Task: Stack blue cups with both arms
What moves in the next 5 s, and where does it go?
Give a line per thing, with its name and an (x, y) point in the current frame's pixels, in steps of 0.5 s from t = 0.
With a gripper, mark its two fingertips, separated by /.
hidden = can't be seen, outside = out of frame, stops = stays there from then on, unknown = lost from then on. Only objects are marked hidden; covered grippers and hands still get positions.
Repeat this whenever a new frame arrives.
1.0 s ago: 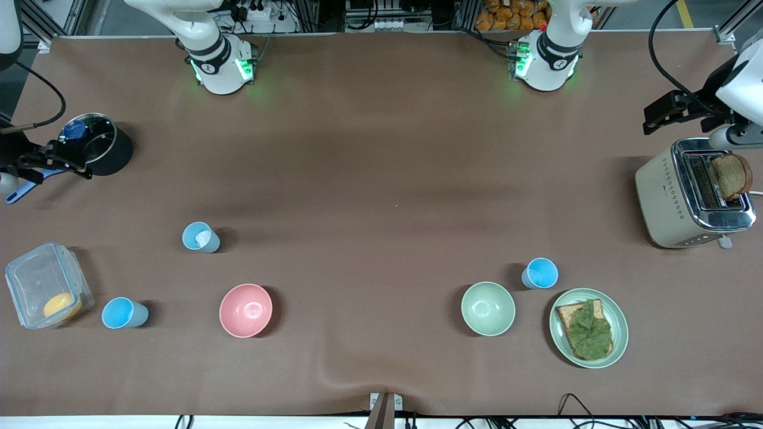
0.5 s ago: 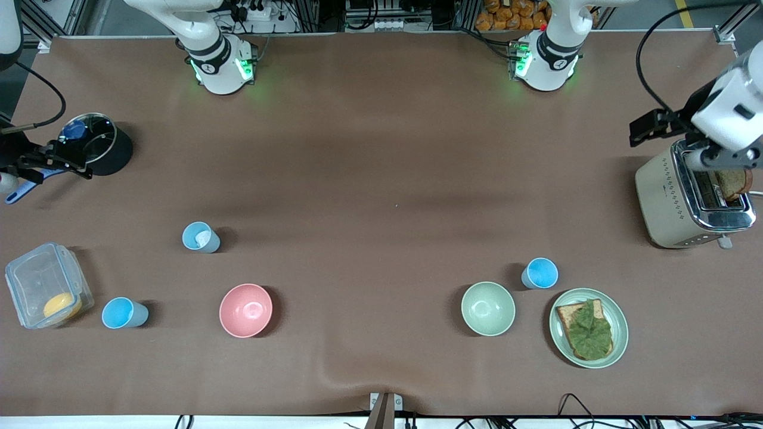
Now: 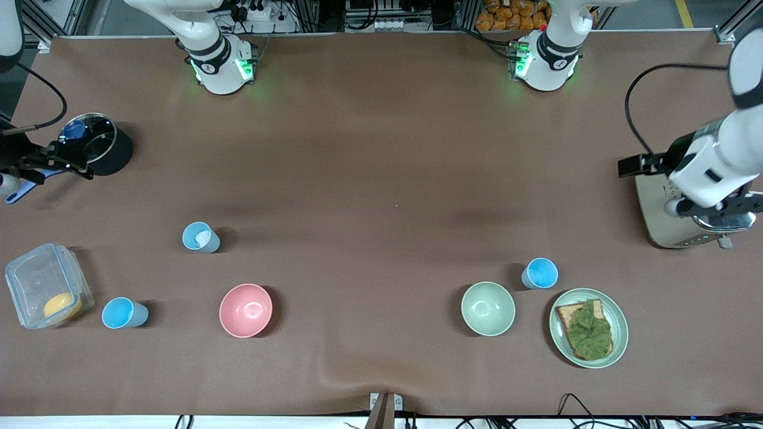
blue cup with white contents: (200, 237) (200, 237) (200, 237) (200, 237) (200, 237) (198, 237) (211, 226) (278, 221) (353, 219) (375, 221) (377, 222)
robot's left gripper: (620, 174)/(666, 172) (590, 231)/(631, 230) (567, 285)/(604, 284) (544, 303)/(577, 300) (546, 299)/(580, 296) (542, 266)/(576, 263) (548, 264)/(582, 261) (536, 272)/(568, 269) (537, 276)/(552, 274) (546, 279)/(547, 279) (571, 264)/(572, 264)
robot's right gripper: (46, 180)/(91, 176) (102, 209)/(139, 205) (147, 245)/(177, 243) (169, 243)/(197, 239) (178, 242)/(196, 239) (187, 243)/(188, 242) (189, 227)/(189, 227) (265, 221)/(266, 221) (344, 219)/(344, 219) (365, 218)/(366, 219) (343, 218)/(368, 225)

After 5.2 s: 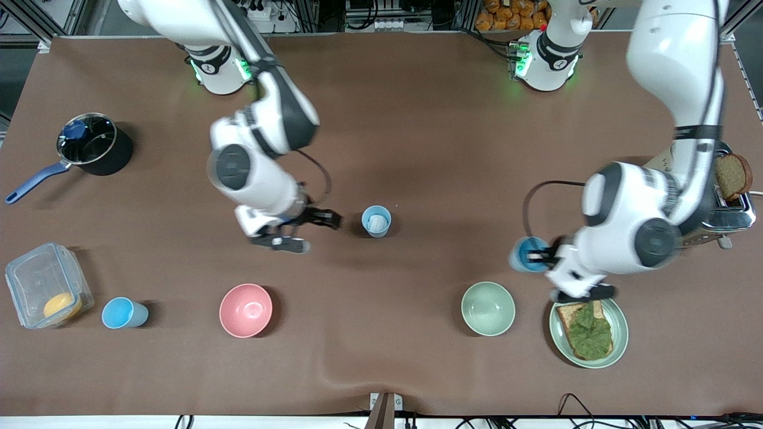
bright blue cup: (529, 255) (440, 227) (373, 205) (374, 210) (375, 214) stops
robot's left gripper: (535, 257)/(537, 257) (427, 217)/(429, 216) (383, 208)/(385, 208) (384, 211)/(385, 211) (377, 213)/(390, 210) (396, 242)/(432, 235) (500, 262)/(539, 254) (579, 222)/(625, 219) (609, 175)/(658, 174) (635, 152)/(687, 159) (645, 152)/(696, 158)
robot's right gripper: (303, 220)/(336, 226) (190, 199)/(226, 198) (134, 180)/(176, 176) (101, 205)/(144, 199) (82, 185)/(127, 179) (73, 184)/(119, 179) stops

